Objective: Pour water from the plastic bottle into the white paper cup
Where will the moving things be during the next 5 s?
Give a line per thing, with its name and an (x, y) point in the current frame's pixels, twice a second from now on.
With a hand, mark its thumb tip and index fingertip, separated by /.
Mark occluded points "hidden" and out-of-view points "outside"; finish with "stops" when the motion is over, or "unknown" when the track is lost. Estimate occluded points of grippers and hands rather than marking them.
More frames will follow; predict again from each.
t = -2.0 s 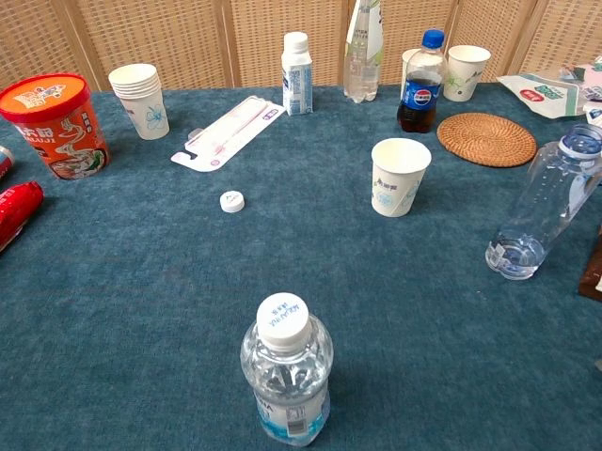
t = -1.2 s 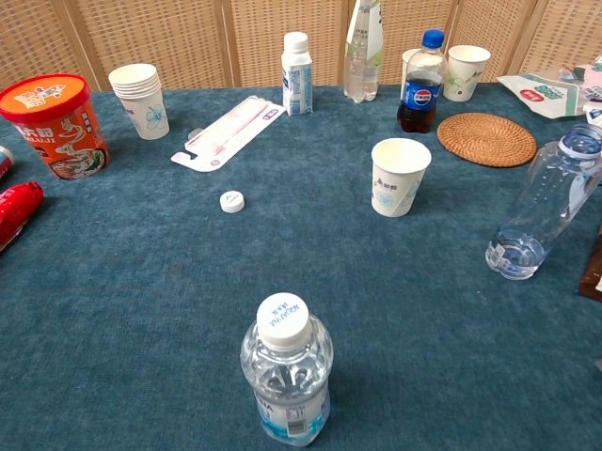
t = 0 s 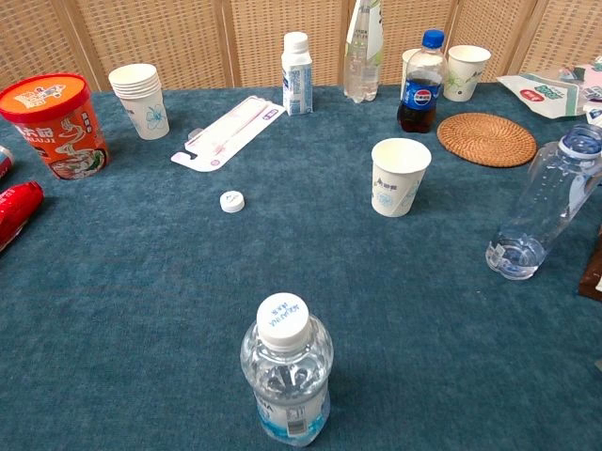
clear uncapped plastic bottle: (546, 203) (546, 203) (546, 203) (546, 203) (550, 207) (551, 199) (547, 180) (532, 154) (520, 120) (515, 114) (497, 110)
five-fingered robot hand: outside (575, 217)/(551, 142) (544, 223)/(523, 152) (536, 217)/(512, 169) (532, 203)/(517, 188) (528, 185)/(522, 184) (520, 172)/(519, 163) (499, 149)/(501, 130) (485, 122)/(487, 99) (479, 125)/(479, 95) (460, 125)/(454, 94)

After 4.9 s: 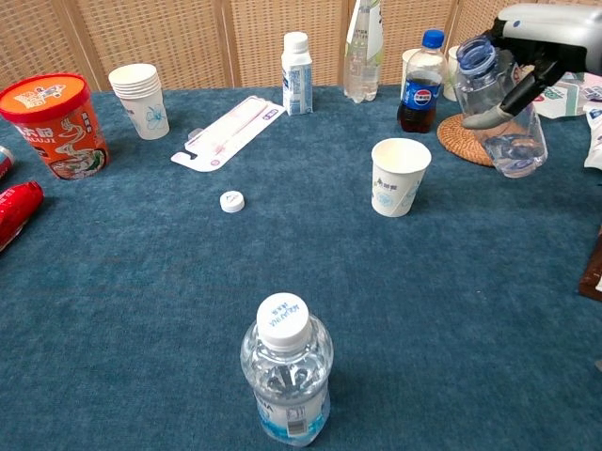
clear uncapped plastic bottle: (499, 109) (486, 116) (475, 116) (474, 112) (477, 113) (477, 113) (475, 111) (472, 107) (467, 105) (471, 105) (474, 112)
five-fingered robot hand: (463, 123)/(457, 92) (451, 134)/(439, 100) (441, 140)/(425, 103) (442, 139)/(421, 103) (448, 141)/(423, 107) (451, 143)/(423, 109) (454, 142)/(425, 109) (455, 140)/(424, 108) (455, 137)/(420, 108) (458, 137)/(424, 107) (455, 143)/(424, 109)

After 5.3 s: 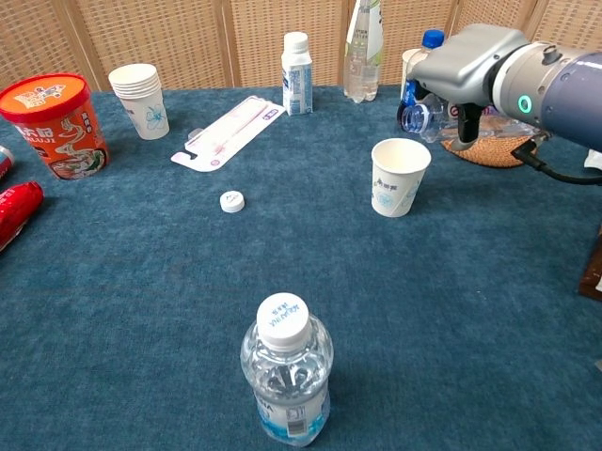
clear uncapped plastic bottle: (476, 116) (495, 105) (497, 101) (492, 95) (490, 104) (490, 117) (490, 130) (493, 138) (501, 140) stops
five-fingered robot hand: (452, 147)/(423, 110) (460, 131)/(440, 92) (456, 114)/(448, 77) (452, 99)/(453, 70) (453, 100)/(462, 76) (457, 110)/(467, 89) (460, 123)/(468, 102) (463, 129)/(464, 103) (468, 120)/(473, 76) (474, 102)/(489, 43) (481, 79)/(496, 18)

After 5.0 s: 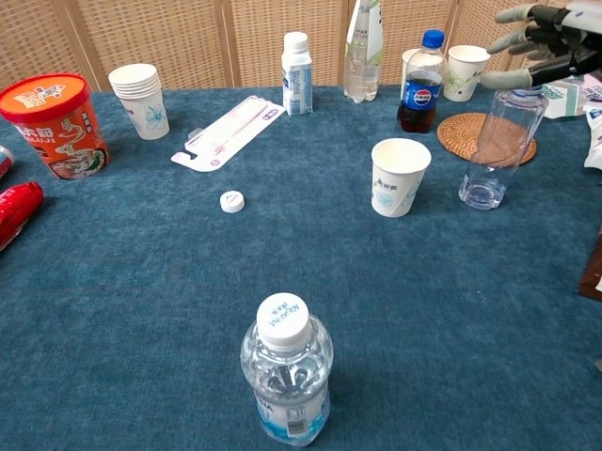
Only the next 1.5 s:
five-fingered robot hand: (481, 79)/(496, 18) (510, 63)/(527, 0) outside outside

